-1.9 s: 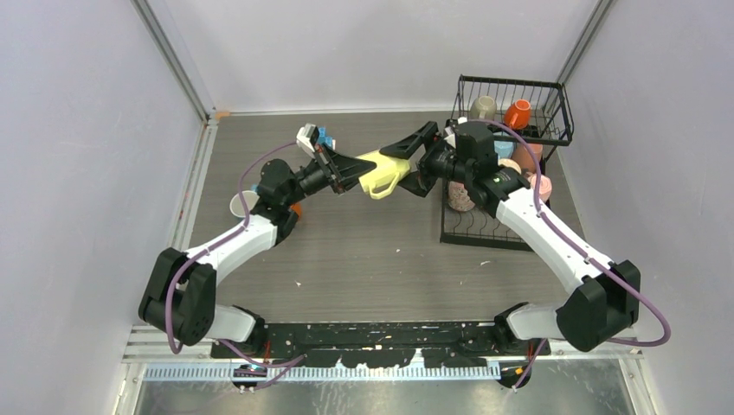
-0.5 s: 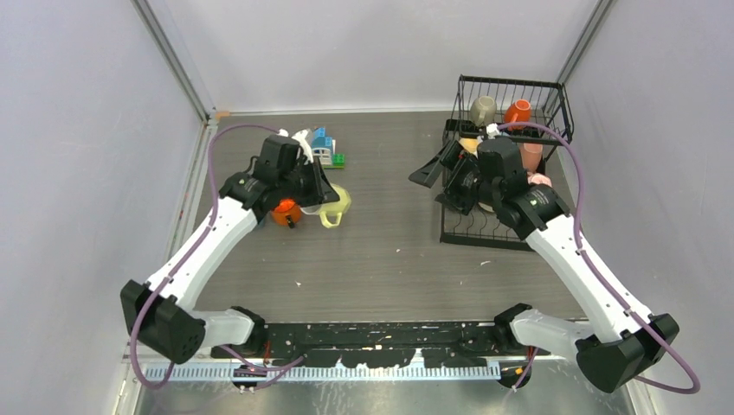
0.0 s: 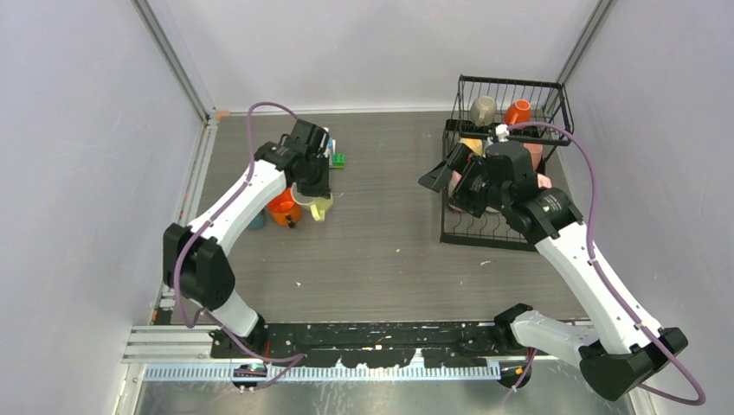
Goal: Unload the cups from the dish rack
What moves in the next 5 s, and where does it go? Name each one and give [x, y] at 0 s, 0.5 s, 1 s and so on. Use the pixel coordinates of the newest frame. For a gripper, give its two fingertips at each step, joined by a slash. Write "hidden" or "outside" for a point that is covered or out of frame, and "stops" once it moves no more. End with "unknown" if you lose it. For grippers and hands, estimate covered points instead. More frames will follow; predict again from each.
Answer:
robot's left gripper: [325, 195]/[328, 195] [327, 195]/[329, 195] [328, 199]/[331, 200] [327, 199]/[330, 199] [327, 200]/[330, 200] [318, 196]/[335, 200] [310, 175]/[344, 181] [320, 192]/[354, 200] [327, 208]/[359, 216] [344, 213]/[373, 225] [344, 218]/[373, 230]
robot's right gripper: [421, 181]/[448, 199] [427, 186]/[455, 204] [430, 189]/[458, 207] [430, 193]/[458, 210] [430, 194]/[458, 211] [429, 193]/[457, 211] [440, 191]/[471, 208] [453, 184]/[487, 202] [518, 181]/[547, 209] [535, 182]/[557, 212] [537, 177]/[554, 208]

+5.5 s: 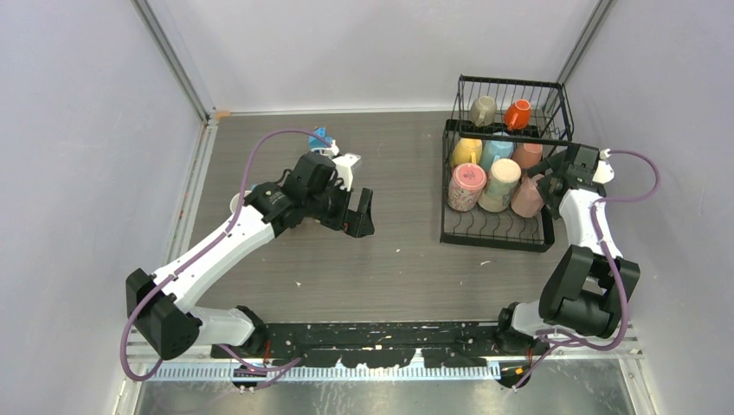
plain pink mug: [530, 196] [530, 199] [530, 202] [531, 210] [531, 213] [531, 215] [532, 219] [529, 220] stops
robot's right gripper: [533, 177]/[550, 206] [531, 177]/[549, 206] [531, 184]/[549, 213] [528, 196]/[548, 224] [526, 198]/[547, 225] [527, 201]/[548, 224] [529, 203]/[550, 226] [529, 199]/[550, 223] [522, 205]/[542, 228] [520, 200]/[547, 223] [519, 207]/[543, 226]

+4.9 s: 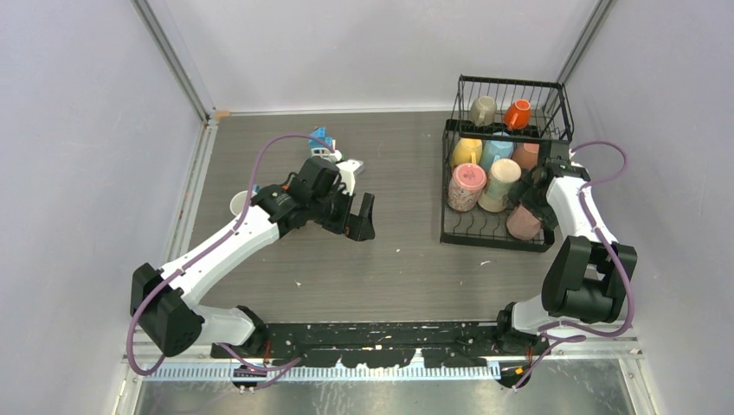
plain pink mug: [525, 220] [525, 220] [533, 211] [497, 210] [462, 208] [436, 195] [409, 183] [387, 173] [381, 171] [377, 175] [360, 184]
robot's left gripper: [345, 224]/[374, 235] [345, 224]/[374, 236] [346, 225]/[375, 236] [350, 225]/[379, 232] [358, 226]/[384, 225] [369, 208]/[386, 198] [381, 194]/[390, 182] [380, 183]/[384, 178] [380, 176]/[380, 175] [379, 178]/[380, 177] [365, 187]/[368, 186]
robot's right gripper: [518, 207]/[544, 227] [520, 207]/[544, 226] [528, 196]/[553, 217] [506, 195]/[533, 216] [455, 196]/[482, 214] [412, 181]/[436, 200] [396, 169]/[415, 189] [383, 159]/[397, 183] [378, 154]/[387, 181] [381, 157]/[394, 185] [401, 162]/[422, 185]

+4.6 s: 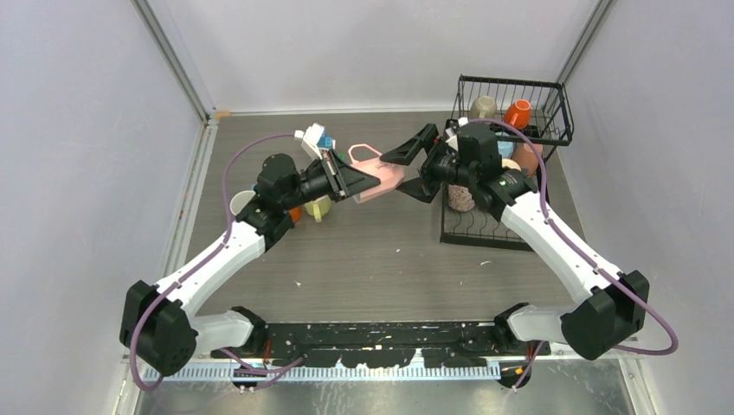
plain pink mug: [376, 177] [356, 186] [348, 197] [354, 193] [353, 198] [347, 198] stops
robot's left gripper: [377, 180]/[378, 179] [363, 188]/[366, 187] [360, 197]/[363, 197] [367, 193]/[370, 194] [365, 199]/[369, 200] [358, 201]/[362, 202] [359, 203]/[362, 203] [354, 199]/[366, 203] [351, 182]/[380, 190] [344, 175]/[379, 182] [332, 184]/[366, 192]
robot's right gripper: [383, 158]/[397, 185] [408, 163]/[431, 185] [434, 174]/[464, 193] [448, 180]/[479, 198] [452, 186]/[484, 203] [451, 189]/[483, 206] [449, 189]/[482, 206] [448, 189]/[480, 206] [449, 190]/[482, 206] [466, 185]/[502, 201] [496, 174]/[529, 194]

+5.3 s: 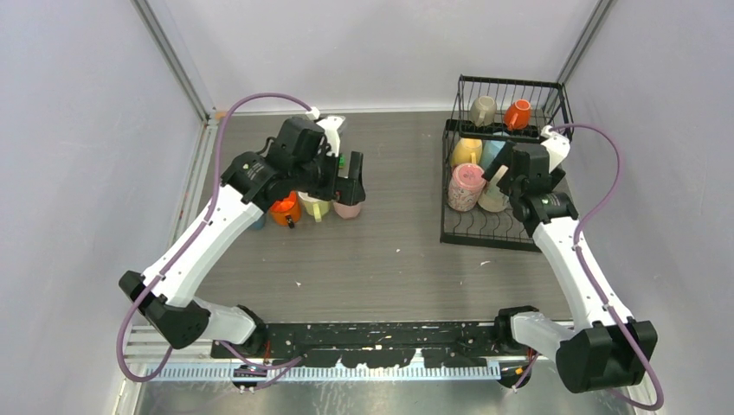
cream and green patterned mug: [500, 185] [500, 185] [500, 185] [500, 185] [500, 188] [500, 192] [500, 199] [501, 206] [501, 211] stops
robot's right gripper: [496, 170]/[528, 188] [494, 164]/[525, 180] [491, 167]/[523, 182] [494, 161]/[525, 176] [493, 165]/[523, 178] [496, 171]/[523, 184] [498, 180]/[527, 194] [499, 188]/[528, 204] [498, 186]/[530, 204] [492, 194]/[524, 210] [494, 195]/[522, 210]

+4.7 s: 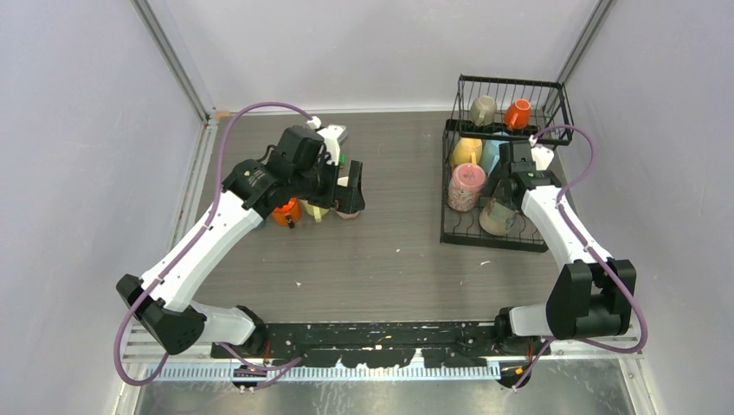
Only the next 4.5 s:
cream and green patterned mug: [501, 211] [502, 214] [505, 215] [511, 209] [510, 208] [471, 197] [424, 183] [395, 173] [384, 169] [372, 164]
robot's left gripper: [330, 195]/[363, 204] [330, 196]/[364, 205] [333, 200]/[366, 207] [334, 200]/[367, 204] [339, 201]/[371, 203] [341, 197]/[371, 196] [352, 192]/[372, 178] [356, 181]/[367, 162] [360, 178]/[365, 158] [359, 167]/[357, 157]
robot's right gripper: [493, 195]/[522, 210] [495, 198]/[523, 213] [500, 201]/[529, 216] [507, 190]/[536, 207] [508, 188]/[539, 206] [474, 177]/[507, 192] [423, 166]/[454, 178] [394, 154]/[423, 169] [384, 149]/[410, 165] [370, 143]/[391, 163]

